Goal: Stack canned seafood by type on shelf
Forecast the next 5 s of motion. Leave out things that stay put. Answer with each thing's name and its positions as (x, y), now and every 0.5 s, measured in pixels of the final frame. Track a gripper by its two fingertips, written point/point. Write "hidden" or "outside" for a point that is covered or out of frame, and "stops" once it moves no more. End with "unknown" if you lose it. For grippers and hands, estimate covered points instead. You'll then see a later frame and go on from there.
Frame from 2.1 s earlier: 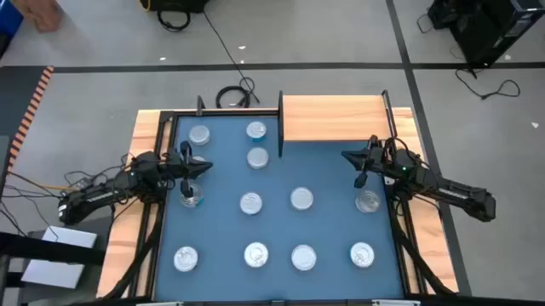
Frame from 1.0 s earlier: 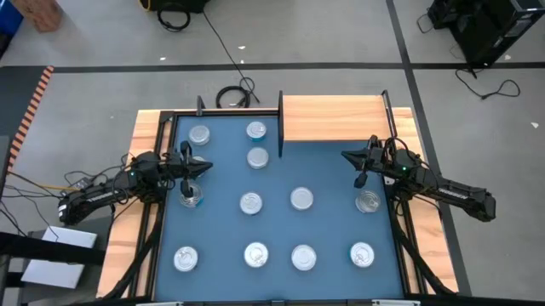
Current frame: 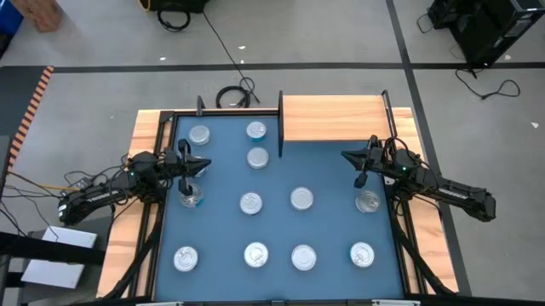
robot's left gripper: (211, 162)/(211, 163) (211, 161)/(211, 162) (211, 164)/(211, 165) (212, 160)/(212, 161) (216, 168)/(216, 168) (226, 166)/(226, 167) (242, 160)/(242, 160) (250, 159)/(250, 159) (253, 165)/(253, 165) (253, 180)/(253, 181) (253, 187)/(253, 187)

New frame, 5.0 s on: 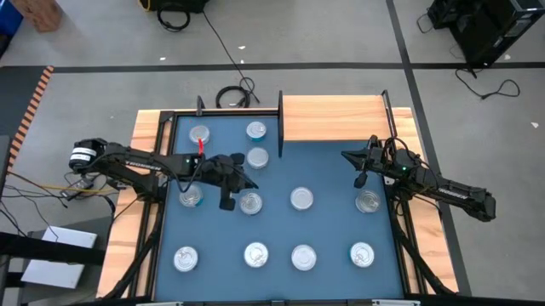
robot's left gripper: (253, 187)/(253, 187) (251, 197)/(250, 199) (248, 197)/(246, 203) (248, 208)/(245, 213) (250, 206)/(248, 211) (250, 202)/(249, 208) (250, 204)/(250, 206) (253, 205)/(253, 205) (255, 206)/(255, 206) (252, 204)/(250, 211) (253, 200)/(251, 207)

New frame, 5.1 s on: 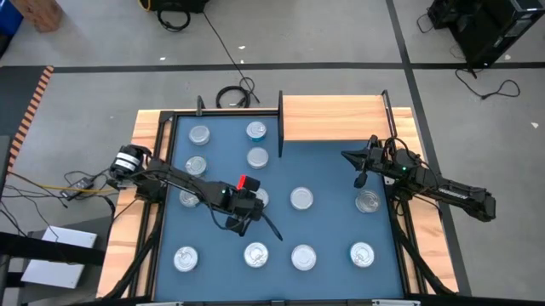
silver-lidded seafood can: (258, 199) (260, 196) (260, 197) (260, 197) (260, 195) (260, 194) (259, 195) (258, 199) (259, 198) (265, 178) (272, 154)
robot's left gripper: (254, 200)/(252, 207) (253, 204)/(253, 204) (255, 207)/(255, 207) (255, 203)/(253, 208) (256, 201)/(255, 206) (256, 200)/(255, 202) (253, 206)/(253, 206) (255, 206)/(255, 206) (258, 204)/(258, 204) (261, 193)/(261, 193) (271, 162)/(271, 162)

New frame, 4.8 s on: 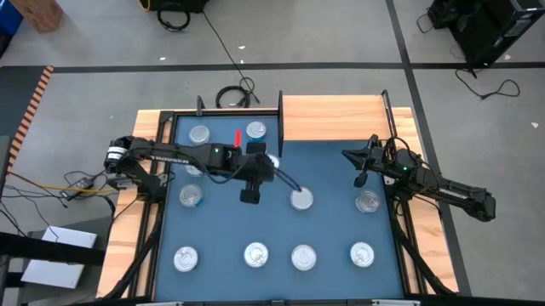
silver-lidded seafood can: (268, 165) (282, 136) (301, 143) (311, 158) (319, 174) (324, 183) stops
robot's left gripper: (268, 172)/(268, 172) (281, 141)/(281, 141) (298, 123)/(298, 123) (304, 127)/(304, 127) (318, 152)/(318, 153) (298, 180)/(298, 180) (283, 185)/(283, 185) (306, 192)/(306, 193) (319, 186)/(317, 192) stops

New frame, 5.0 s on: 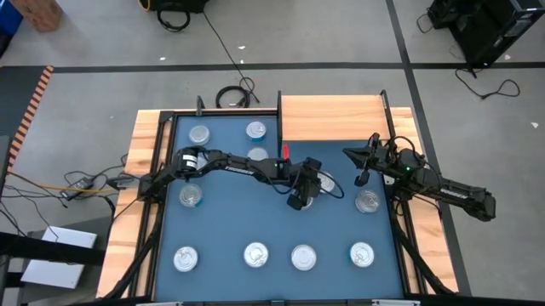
silver-lidded seafood can: (324, 183) (324, 183) hidden hidden hidden hidden hidden (314, 174) (315, 162) hidden hidden
silver-lidded seafood can: (301, 199) (301, 199) (298, 202) (294, 205) (290, 210) stops
robot's left gripper: (318, 185)/(316, 190) (318, 186)/(316, 191) (314, 193)/(312, 196) (314, 200)/(311, 204) (312, 200)/(309, 207) (312, 198)/(311, 199) (310, 192)/(310, 192) (312, 182)/(312, 182) (312, 163)/(312, 163) (308, 118)/(308, 118) (302, 111)/(302, 111)

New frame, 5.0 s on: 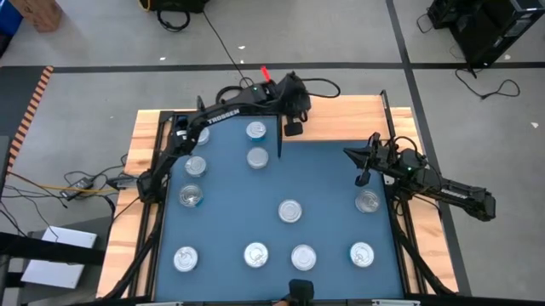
robot's left gripper: (302, 111)/(302, 111) (302, 107)/(302, 107) (307, 110)/(308, 112) (304, 110)/(304, 113) (332, 124)/(332, 124) (338, 135)/(338, 135) (310, 141)/(310, 141) (273, 163)/(273, 163) (269, 177)/(269, 177) (259, 177)/(259, 178) (260, 164)/(260, 170)
robot's right gripper: (343, 150)/(344, 148) (344, 149)/(344, 148) (344, 149)/(344, 148) (344, 149)/(344, 148) (344, 149)/(344, 148) (343, 151)/(343, 151) (340, 155)/(341, 155) (339, 154)/(340, 153) (336, 155)/(337, 154) (330, 155)/(330, 155) (324, 159)/(324, 159)

